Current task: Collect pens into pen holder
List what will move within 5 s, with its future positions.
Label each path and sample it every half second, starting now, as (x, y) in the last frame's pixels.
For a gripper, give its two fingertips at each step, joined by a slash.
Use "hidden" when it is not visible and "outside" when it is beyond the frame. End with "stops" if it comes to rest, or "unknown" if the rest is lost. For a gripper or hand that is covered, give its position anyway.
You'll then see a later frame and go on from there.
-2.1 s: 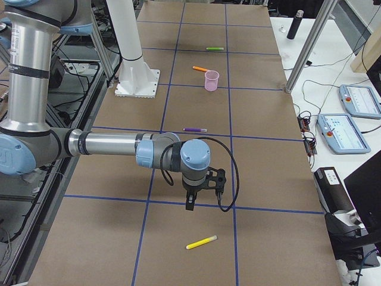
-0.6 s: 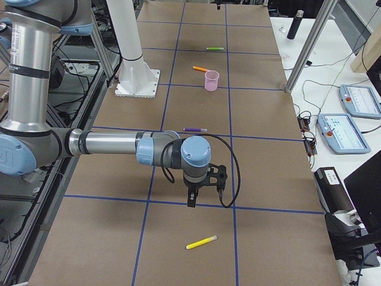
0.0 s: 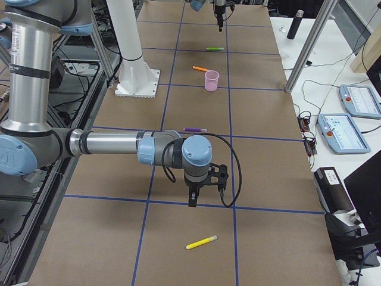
green pen: (215, 49) (215, 49) (215, 49) (215, 49) (215, 49) (215, 49) (215, 49) (217, 46) (221, 42) (229, 36) (234, 33)
robot's left gripper: (219, 25)/(220, 31) (223, 39)/(225, 45) (222, 44)/(223, 50) (221, 46)/(221, 50) (220, 48)/(221, 51) (220, 48)/(220, 51) (220, 49)/(220, 51) (220, 49)/(220, 50) (225, 44)/(225, 45) (235, 35)/(235, 35) (242, 30)/(242, 31)
robot's right gripper: (196, 180)/(193, 202) (195, 182)/(192, 204) (195, 182)/(192, 204) (195, 182)/(192, 204) (195, 183)/(192, 204) (195, 183)/(192, 205) (195, 183)/(192, 205) (195, 183)/(192, 205) (198, 183)/(194, 204) (198, 199)/(197, 222) (198, 224)/(200, 247)

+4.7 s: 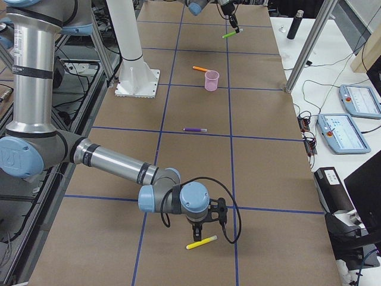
green pen: (232, 33) (235, 33) (237, 34) (237, 34) (237, 34) (238, 35) (238, 34) (238, 34) (238, 32) (230, 48) (222, 63)
yellow pen: (201, 242) (201, 242) (201, 242) (201, 242) (201, 242) (201, 242) (202, 242) (205, 237) (211, 226) (224, 204) (236, 182)
robot's left gripper: (239, 32)/(239, 33) (243, 31)/(242, 31) (244, 32)/(244, 33) (244, 32)/(244, 33) (244, 33)/(244, 34) (244, 33)/(244, 34) (245, 33)/(244, 34) (245, 33)/(244, 34) (244, 31)/(244, 32) (230, 49)/(229, 50) (223, 63)/(223, 64)
robot's right gripper: (197, 212)/(198, 235) (199, 227)/(201, 250) (207, 229)/(211, 250) (205, 230)/(210, 249) (204, 234)/(207, 247) (204, 235)/(206, 245) (203, 237)/(205, 244) (204, 238)/(205, 242) (214, 223)/(216, 227) (232, 193)/(233, 197) (242, 173)/(244, 177)

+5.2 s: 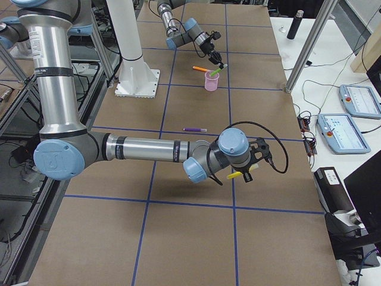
green pen: (218, 70) (215, 76) (211, 80) hidden hidden hidden hidden (211, 80) stops
yellow pen: (242, 172) (250, 160) (258, 146) (254, 114) (249, 85) (237, 68) (232, 64) (227, 61) (226, 61) stops
robot's left gripper: (224, 68)/(224, 69) (223, 72)/(222, 72) (222, 67)/(219, 69) (223, 56)/(220, 59) (223, 49)/(221, 53) (220, 54)/(217, 60) (213, 62)/(210, 68) (209, 64)/(206, 70) (208, 66)/(205, 71) stops
robot's right gripper: (244, 169)/(246, 173) (249, 162)/(250, 166) (260, 144)/(262, 147) (259, 110)/(261, 114) (252, 81)/(253, 84) (240, 64)/(242, 67) (232, 60)/(233, 63) (228, 59)/(230, 62) (227, 59)/(229, 61) stops

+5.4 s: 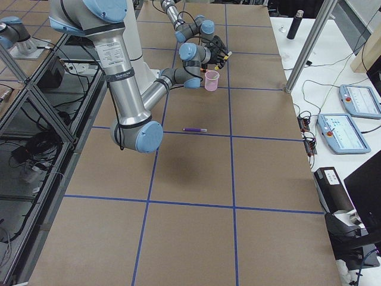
yellow pen: (223, 61) (223, 60) (223, 60) (222, 57) (218, 62) (215, 67) (212, 77) (211, 78) hidden hidden (211, 78)
orange pen: (202, 69) (202, 68) (204, 66) (219, 47) (223, 41) (226, 36) (226, 36) (233, 30) (229, 39) (223, 49) (221, 53)
robot's left gripper: (206, 69)/(205, 73) (205, 70)/(204, 72) (207, 67)/(206, 69) (222, 49)/(222, 50) (229, 38)/(229, 39) (229, 38)/(229, 39) (230, 38)/(229, 39) (236, 32)/(235, 33) (236, 35)/(236, 36) (227, 49)/(226, 50) (225, 52)/(224, 52)
robot's right gripper: (224, 59)/(226, 61) (224, 59)/(226, 61) (224, 58)/(226, 60) (223, 55)/(225, 58) (220, 58)/(221, 60) (216, 66)/(218, 68) (213, 64)/(216, 71) (210, 64)/(214, 75) (214, 87)/(215, 98) (211, 111)/(211, 122) (210, 123)/(210, 134)

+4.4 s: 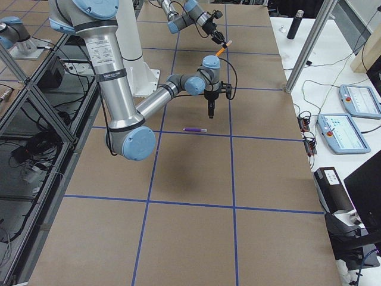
orange pen: (223, 49) (221, 52) (219, 55) (219, 56) (219, 57) (219, 57) (218, 58) (217, 61) (215, 64) (214, 66) hidden
purple pen: (195, 130) (195, 130) (195, 130) (195, 130) (195, 130) (195, 130) (196, 129) (200, 123) (204, 118) (208, 113) (212, 107)
robot's left gripper: (228, 47)/(227, 48) (225, 51)/(224, 52) (223, 54)/(222, 55) (223, 55)/(222, 56) (223, 55)/(222, 56) (223, 56)/(222, 56) (223, 56)/(222, 57) (223, 56)/(222, 57) (220, 59)/(219, 60) (220, 66)/(219, 66) (220, 70)/(219, 71)
robot's right gripper: (212, 107)/(211, 118) (210, 122)/(210, 133) (208, 124)/(207, 135) (203, 123)/(203, 134) (202, 125)/(201, 134) (201, 126)/(200, 134) (200, 128)/(199, 133) (198, 128)/(198, 130) (204, 120)/(203, 123) (213, 112)/(213, 115) (216, 109)/(216, 111)

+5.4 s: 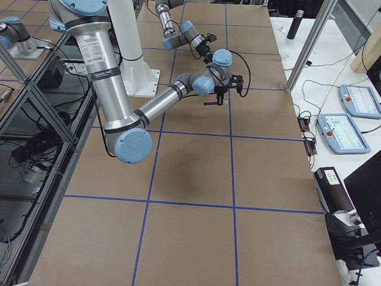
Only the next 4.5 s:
purple pen: (215, 103) (223, 84) (223, 69) (219, 65) (217, 66) (215, 69) (214, 74) (213, 78) hidden hidden
robot's left gripper: (220, 69)/(218, 71) (223, 61)/(218, 64) (234, 43)/(232, 45) (238, 29)/(238, 32) (238, 27)/(237, 31) (238, 28)/(238, 31) (238, 28)/(238, 31) (241, 21)/(240, 25) (242, 5)/(239, 10) outside/(228, 6)
robot's right gripper: (220, 103)/(219, 105) (229, 82)/(230, 85) (227, 65)/(228, 67) (220, 62)/(221, 64) (218, 63)/(219, 65) (218, 66)/(219, 68) (215, 67)/(218, 72) (214, 61)/(219, 71) (220, 80)/(222, 91) (225, 115)/(224, 127)

